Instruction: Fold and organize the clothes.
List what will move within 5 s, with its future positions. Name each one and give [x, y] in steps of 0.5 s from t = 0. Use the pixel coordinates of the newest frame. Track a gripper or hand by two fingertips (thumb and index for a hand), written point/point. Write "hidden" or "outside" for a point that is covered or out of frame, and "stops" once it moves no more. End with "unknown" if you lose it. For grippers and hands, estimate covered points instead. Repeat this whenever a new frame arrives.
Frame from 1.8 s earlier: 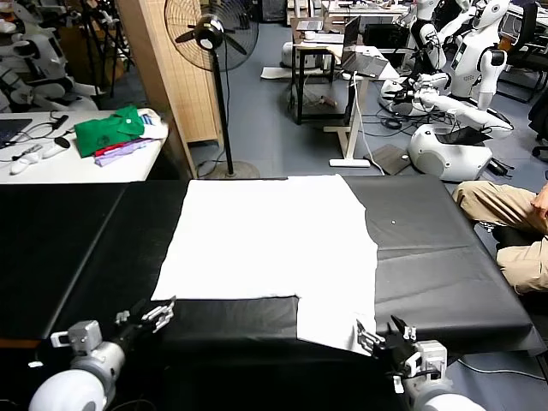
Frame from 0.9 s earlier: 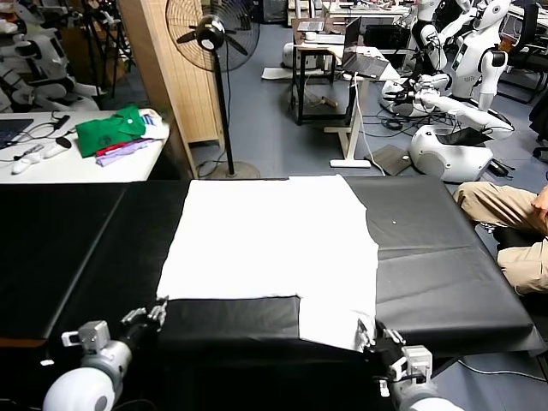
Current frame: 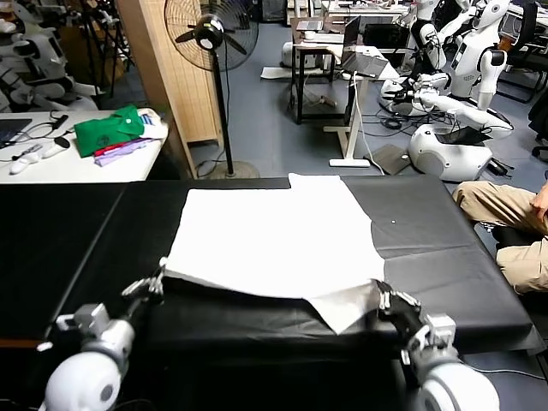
white North Face T-shirt: [278, 244] [276, 235] [276, 232] [276, 232] [276, 234] [274, 246] [272, 261] stops
robot's left gripper: [165, 263]/[168, 263] [172, 245]/[175, 245] [163, 245]/[181, 244] [158, 264]/[187, 261] [168, 269]/[171, 268] [154, 286]/[157, 286] [123, 309]/[149, 308] [136, 242]/[170, 241] [167, 221]/[194, 219] [167, 218]/[193, 217] [173, 213]/[194, 212]
robot's right gripper: [378, 254]/[376, 254] [368, 242]/[366, 243] [386, 250]/[357, 257] [376, 266]/[357, 270] [373, 280]/[370, 280] [373, 311]/[370, 311] [395, 291]/[362, 297] [386, 220]/[355, 223] [358, 192]/[332, 194] [351, 191]/[327, 192] [343, 195]/[333, 195]

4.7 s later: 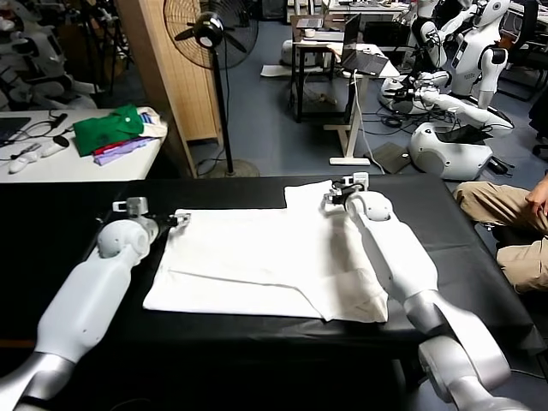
white North Face T-shirt: [272, 261] [270, 259] [268, 257] [266, 260] [265, 277] [265, 280] stops
robot's left gripper: [167, 217]/[192, 215] [180, 212]/[190, 212] [177, 205]/[179, 204] [162, 212]/[164, 212] [154, 249]/[157, 249] [155, 274]/[158, 274] [148, 281]/[159, 282] [138, 249]/[170, 248] [154, 247]/[182, 245] [169, 248]/[174, 248] [158, 246]/[161, 246]
robot's right gripper: [351, 192]/[327, 193] [339, 194]/[337, 194] [341, 180]/[339, 180] [362, 210]/[360, 210] [361, 254]/[359, 254] [363, 270]/[360, 270] [384, 259]/[362, 262] [385, 236]/[355, 237] [364, 242]/[341, 242] [354, 242]/[351, 242] [355, 245]/[350, 245]

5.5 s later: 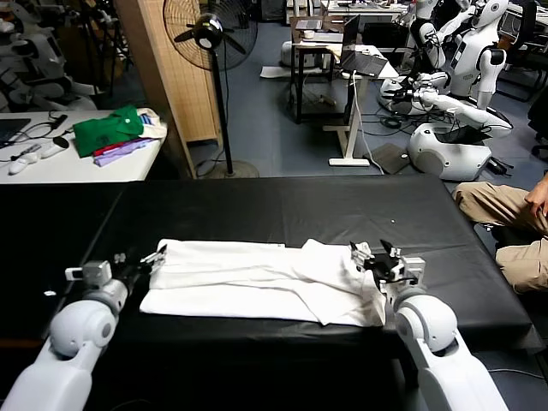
white North Face T-shirt: [265, 282] [265, 282] [265, 282] [216, 278] [198, 276] [228, 277] [230, 277] [230, 277] [232, 277] [234, 276] [236, 275]
robot's left gripper: [138, 246]/[168, 246] [143, 275]/[173, 272] [161, 276]/[171, 276] [132, 264]/[135, 265] [106, 254]/[110, 255] [224, 243]/[227, 243] [252, 253]/[255, 253] [279, 259]/[298, 260] [198, 238]/[232, 242] [175, 247]/[210, 250] [172, 249]/[204, 248]
robot's right gripper: [382, 239]/[351, 240] [380, 235]/[349, 236] [376, 233]/[345, 235] [377, 231]/[346, 233] [380, 237]/[348, 238] [390, 244]/[357, 245] [386, 243]/[354, 244] [373, 239]/[342, 243] [283, 239]/[256, 255] [272, 239]/[247, 256] [321, 220]/[292, 231]

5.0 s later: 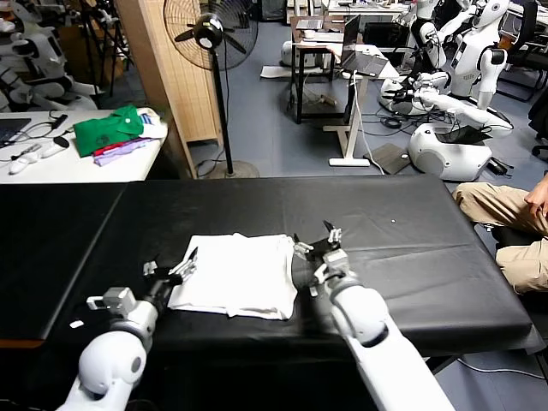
white North Face T-shirt: [236, 275] [236, 275] [235, 274] [217, 272] [138, 261] [126, 243] [191, 283] [195, 282] [210, 274] [237, 263] [237, 263]
human hand on the left: [526, 199]/[533, 214] [526, 199]/[533, 214] [526, 199]/[533, 214] [526, 199]/[533, 214] [526, 200]/[534, 215] [526, 200]/[534, 215] [525, 200]/[533, 214] [527, 199]/[534, 213] [529, 189]/[531, 202] [537, 176]/[542, 182] [533, 178]/[534, 182]
robot's left gripper: [172, 249]/[204, 248] [177, 267]/[197, 256] [188, 271]/[205, 259] [187, 263]/[189, 261] [95, 247]/[99, 247] [128, 232]/[131, 233] [241, 257]/[262, 272] [216, 240]/[252, 262] [197, 241]/[235, 261] [180, 245]/[217, 259] [161, 272]/[199, 280]
robot's right gripper: [321, 220]/[292, 231] [311, 229]/[280, 237] [315, 233]/[283, 240] [338, 242]/[305, 248] [349, 244]/[316, 251] [353, 249]/[320, 255] [320, 264]/[290, 271] [267, 270]/[241, 270] [267, 250]/[265, 251] [305, 220]/[292, 235] [369, 257]/[336, 268]

